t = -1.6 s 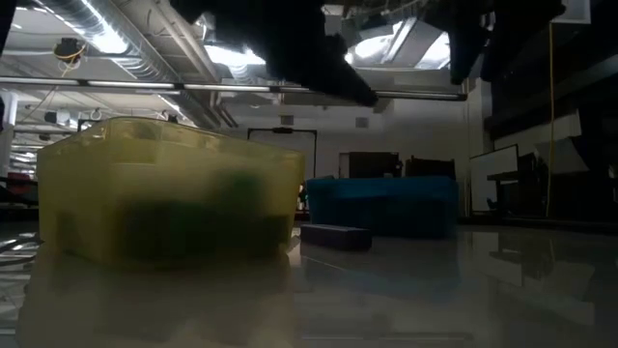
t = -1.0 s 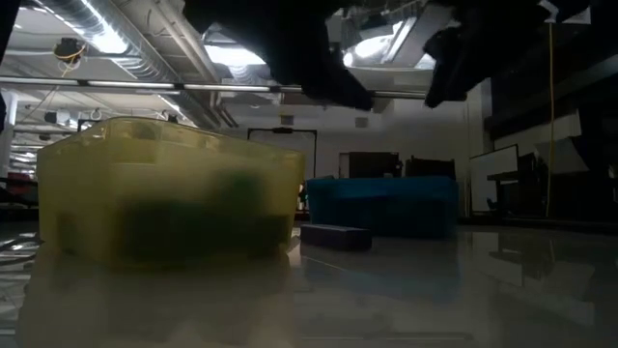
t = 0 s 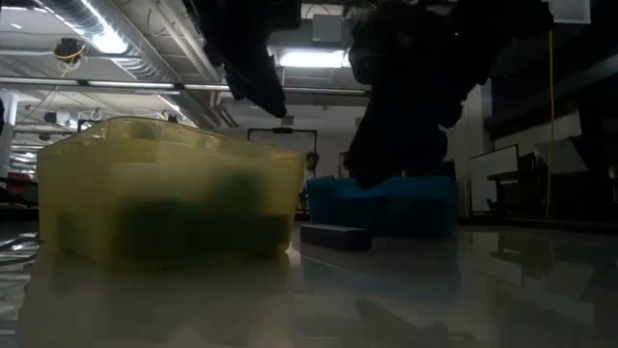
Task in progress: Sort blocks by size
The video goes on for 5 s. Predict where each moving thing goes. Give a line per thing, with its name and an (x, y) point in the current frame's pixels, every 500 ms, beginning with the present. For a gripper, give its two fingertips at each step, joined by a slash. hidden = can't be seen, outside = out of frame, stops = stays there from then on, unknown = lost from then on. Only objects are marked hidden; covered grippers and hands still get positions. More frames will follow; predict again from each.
purple rectangular block: (336, 237) (333, 236) (330, 236) (326, 235) (327, 212) (277, 63) hidden hidden hidden hidden hidden
green block: (238, 193) (238, 193) (238, 193) (238, 193) (238, 193) (238, 193) (233, 207) (228, 220) stops
robot's left gripper: (281, 115)/(280, 104) (281, 115)/(279, 105) (282, 114)/(280, 104) (282, 114)/(280, 104) (280, 115)/(278, 104) (236, 83)/(234, 70) (197, 40)/(196, 26) (190, 9)/outside (209, 28)/(216, 12) (158, 115)/(178, 99) (172, 179)/(194, 171)
robot's right gripper: (343, 177)/(356, 192) (326, 200)/(342, 209) (318, 225)/(336, 227) (323, 260)/(341, 254) (330, 225)/(336, 222) (293, 84)/(297, 97) (236, 63)/(242, 78) (234, 69)/(241, 93) (259, 62)/(258, 74) (337, 89)/(335, 88) (343, 94)/(340, 90)

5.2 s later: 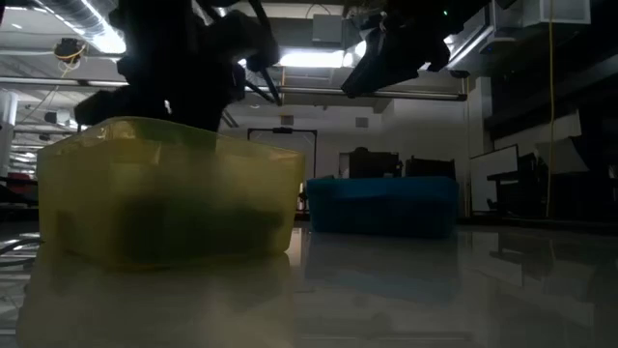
green block: (227, 222) (227, 222) (227, 222) (290, 156) (353, 90) hidden hidden hidden hidden hidden hidden
robot's left gripper: (177, 189)/(199, 182) (188, 189)/(208, 181) (203, 213)/(219, 206) (208, 201)/(218, 195) (334, 111)/(342, 101) (359, 142)/(368, 136) (321, 101)/(328, 97) (290, 51)/(299, 44) (291, 57)/(299, 49) stops
robot's right gripper: (346, 98)/(342, 93) (354, 107)/(348, 101) (357, 110)/(350, 104) (357, 108)/(351, 101) (375, 83)/(373, 75) (381, 101)/(384, 95) (390, 120)/(393, 118) (402, 128)/(404, 132) (432, 187)/(432, 194) (424, 200)/(423, 206) (422, 214)/(420, 216)

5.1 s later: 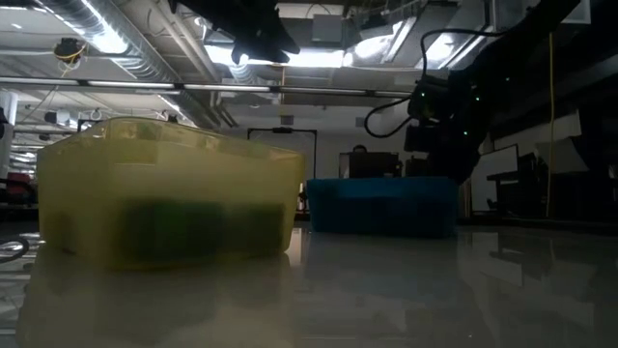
robot's left gripper: (290, 59)/(298, 52) (289, 61)/(297, 53) (289, 62)/(297, 54) (289, 62)/(297, 54) (288, 62)/(296, 54) (289, 62)/(297, 54) (285, 69)/(293, 62) (279, 95)/(283, 89) (308, 166)/(309, 164) (322, 196)/(325, 193) (321, 205)/(325, 203)
robot's right gripper: (421, 214)/(420, 216) (416, 223)/(415, 225) (410, 223)/(409, 224) (380, 159)/(381, 163) (308, 67)/(308, 80) (242, 47)/(240, 67) (199, 52)/(196, 92) (275, 23)/(274, 56) (339, 1)/(343, 22) (358, 42)/(364, 58) (360, 48)/(367, 62)

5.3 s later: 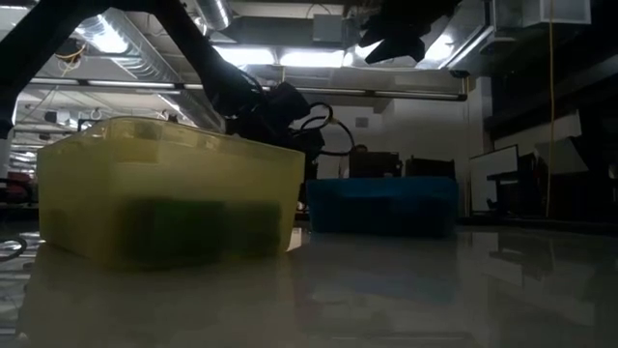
robot's left gripper: (320, 209)/(325, 208) (318, 214)/(324, 214) (318, 215)/(324, 215) (322, 212)/(330, 211) (328, 203)/(338, 197) (323, 220)/(333, 217) (312, 224)/(321, 222) (320, 217)/(328, 215) (314, 194)/(318, 193) (222, 122)/(220, 114) (163, 116)/(154, 100)
robot's right gripper: (360, 48)/(366, 62) (360, 48)/(366, 62) (360, 48)/(367, 62) (360, 48)/(367, 62) (361, 49)/(367, 62) (362, 50)/(367, 63) (367, 56)/(371, 68) (367, 56)/(371, 68) (369, 62)/(374, 73) (373, 122)/(378, 129) (376, 161)/(379, 164)

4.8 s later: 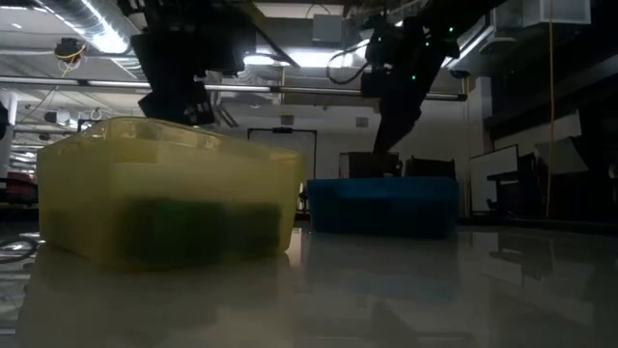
dark teal block: hidden hidden hidden hidden hidden hidden hidden hidden hidden (288, 74) (288, 225)
robot's left gripper: (170, 119)/(164, 105) (156, 123)/(135, 95) (160, 129)/(147, 97) (189, 136)/(187, 109) (190, 137)/(189, 110) (208, 133)/(210, 105) (210, 132)/(214, 104) (218, 129)/(221, 103) (230, 104)/(227, 84) (229, 111)/(225, 98) (230, 112)/(227, 99)
robot's right gripper: (374, 151)/(377, 154) (377, 170)/(377, 172) (376, 175)/(364, 170) (379, 199)/(363, 193) (382, 213)/(363, 207) (378, 217)/(358, 211) (379, 227)/(361, 221) (381, 226)/(368, 220) (359, 177)/(352, 172) (289, 80)/(283, 84) (226, 47)/(218, 55)

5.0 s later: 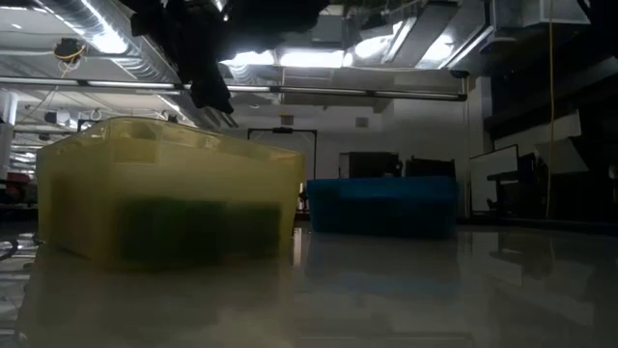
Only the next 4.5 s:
dark teal block: (288, 225) (291, 226) (291, 226) (291, 226) (291, 226) (291, 226) (292, 226) (293, 226) (292, 226) (292, 205)
robot's right gripper: (226, 47)/(218, 55) (213, 51)/(213, 59) (239, 76)/(243, 93) (268, 110)/(269, 124) (286, 143)/(283, 152) (278, 186)/(272, 193) (268, 203)/(263, 208) (275, 211)/(271, 215) (283, 226)/(279, 227) (282, 211)/(277, 212)

